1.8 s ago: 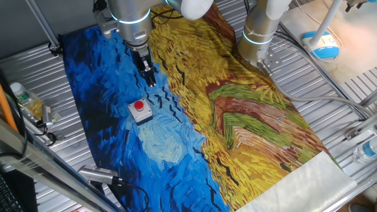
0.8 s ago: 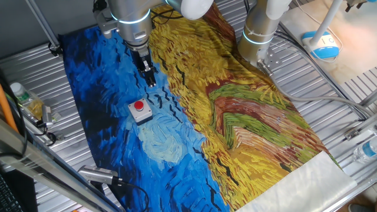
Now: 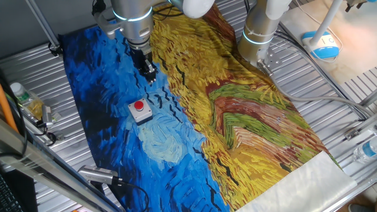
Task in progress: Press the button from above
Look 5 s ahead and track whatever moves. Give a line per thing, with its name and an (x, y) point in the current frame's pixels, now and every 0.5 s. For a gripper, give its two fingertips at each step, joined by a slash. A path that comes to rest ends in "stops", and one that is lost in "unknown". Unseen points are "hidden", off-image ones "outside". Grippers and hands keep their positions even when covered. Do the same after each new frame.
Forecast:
gripper: (151, 85)/(141, 75) (147, 82)/(145, 80) (146, 81)/(146, 81) (146, 81)/(146, 81) (145, 81)/(145, 81) (141, 84)/(141, 84) (136, 88)/(136, 88) (134, 93)/(134, 93) (132, 96)/(132, 96) (133, 98)/(133, 98) (133, 101)/(133, 101)

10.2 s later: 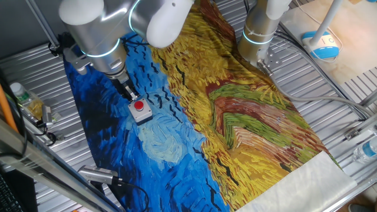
gripper: (133, 102)/(133, 102) (133, 104)/(133, 104) (137, 107)/(137, 107) (136, 107)/(136, 107) (138, 107)/(138, 107) (138, 107)/(138, 107) (138, 108)/(138, 108) (138, 109)/(138, 109) (138, 108)/(138, 108) (139, 103)/(139, 103) (140, 100)/(140, 100)

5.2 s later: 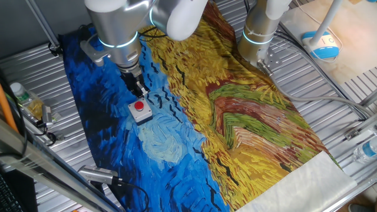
gripper: (140, 100)/(140, 100) (140, 100)/(139, 99) (142, 101)/(138, 98) (146, 104)/(134, 94) (147, 104)/(132, 93) (147, 104)/(132, 93) (147, 104)/(132, 93) (147, 104)/(132, 93) (147, 104)/(132, 93) (146, 105)/(132, 93) (145, 107)/(131, 96)

